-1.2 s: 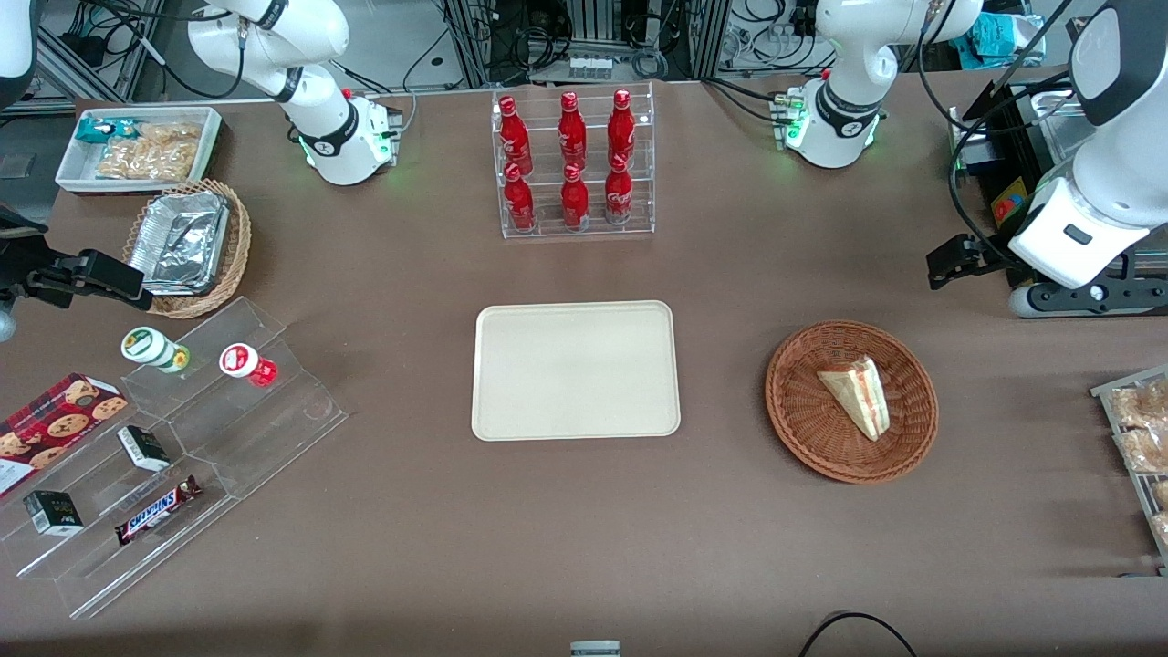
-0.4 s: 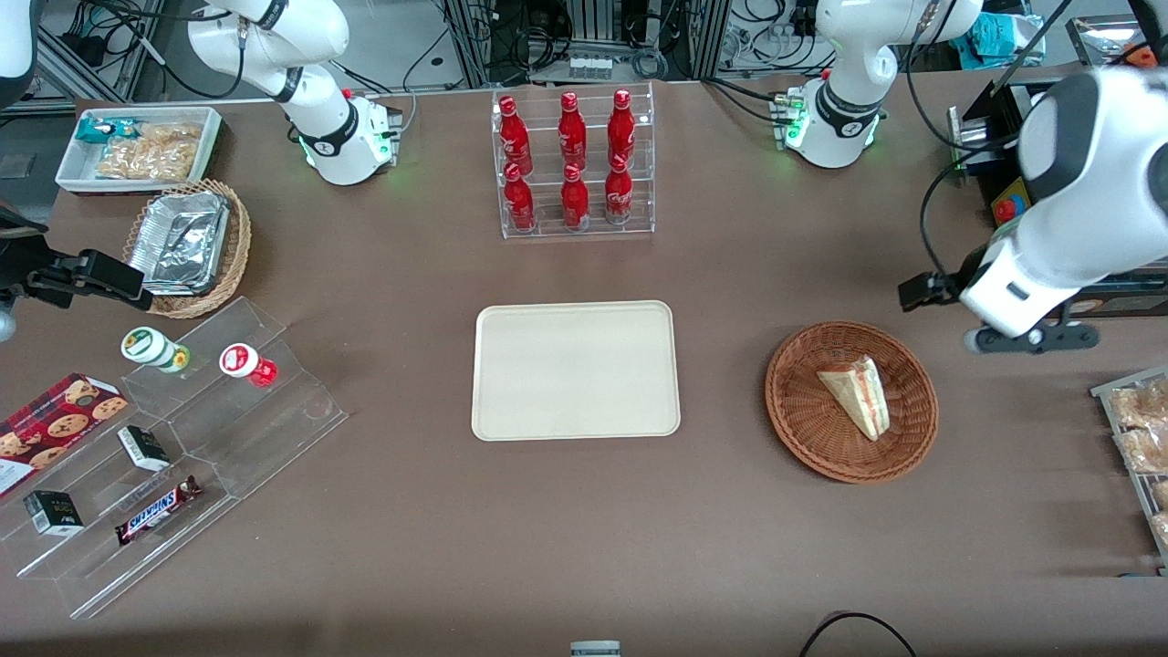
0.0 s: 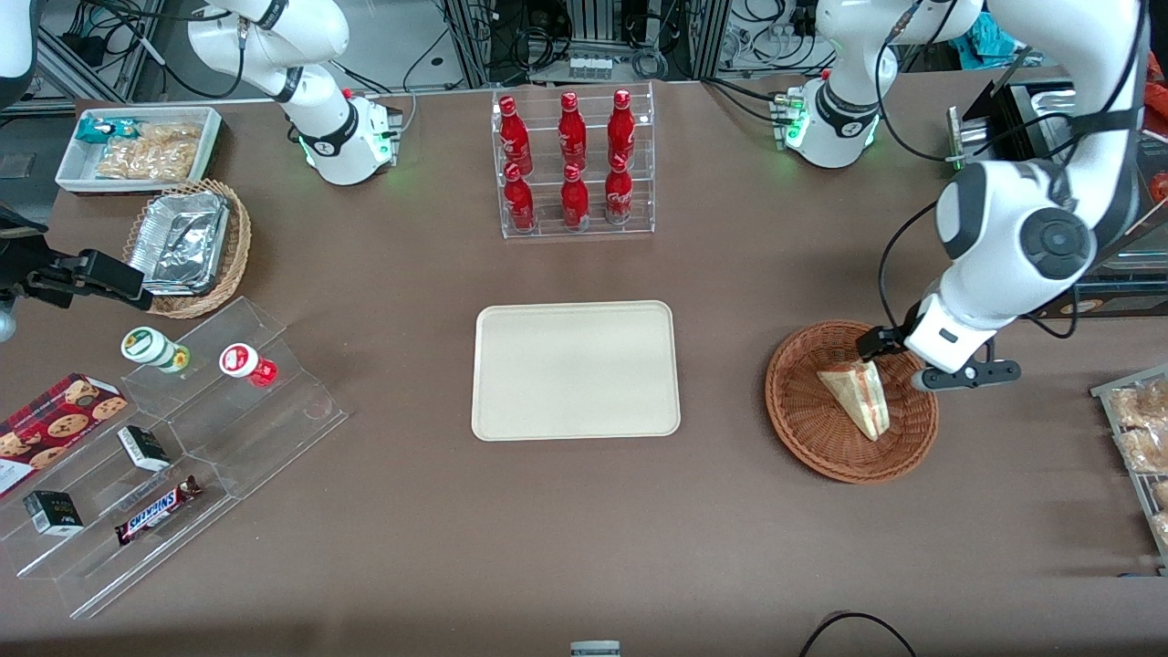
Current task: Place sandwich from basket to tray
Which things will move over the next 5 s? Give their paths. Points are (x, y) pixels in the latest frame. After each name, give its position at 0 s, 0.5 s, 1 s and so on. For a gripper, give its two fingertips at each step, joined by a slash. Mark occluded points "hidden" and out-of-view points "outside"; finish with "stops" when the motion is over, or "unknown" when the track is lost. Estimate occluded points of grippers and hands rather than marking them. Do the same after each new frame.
wrapped triangular sandwich: (856, 396) (856, 396) (856, 396) (832, 387) (751, 384) (640, 385) (592, 377) stops
gripper: (866, 358)/(921, 352) (852, 387)/(890, 360) (847, 390)/(870, 370) (843, 366)/(851, 361) (752, 364)/(760, 363) (640, 358)/(648, 357) (584, 354)/(591, 354) (569, 358)/(598, 355) (595, 335)/(648, 326) (694, 344)/(750, 331) (799, 316)/(859, 309)

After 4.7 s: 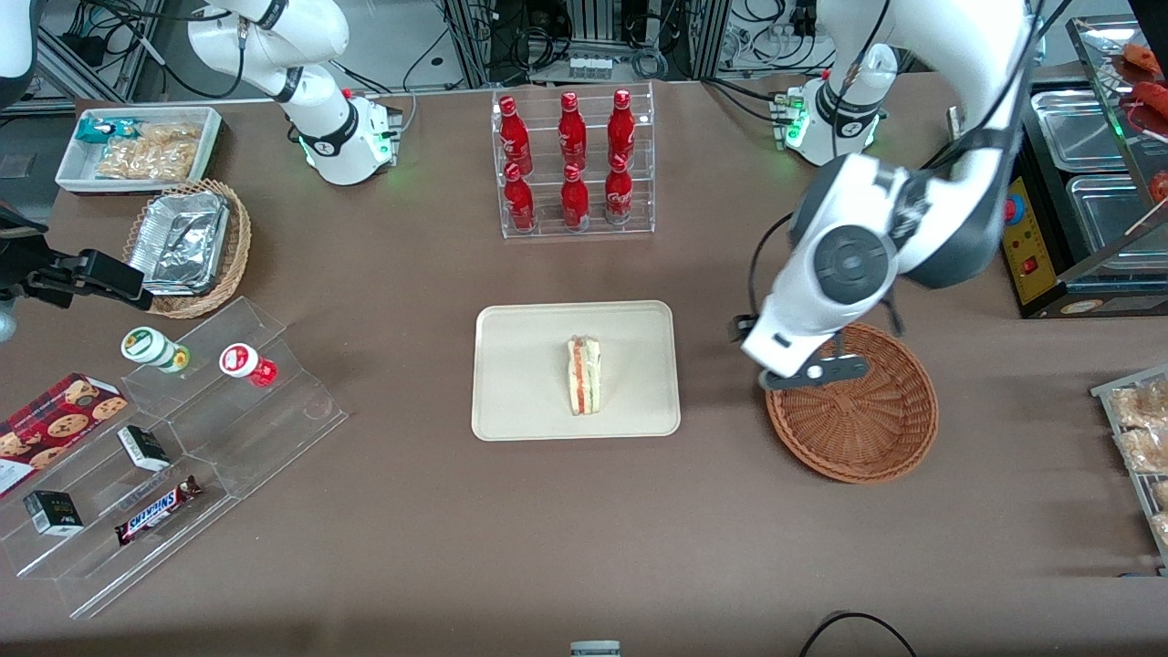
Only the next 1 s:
gripper: (746, 337)/(804, 327) (842, 291)/(905, 287) (911, 269)/(980, 273)

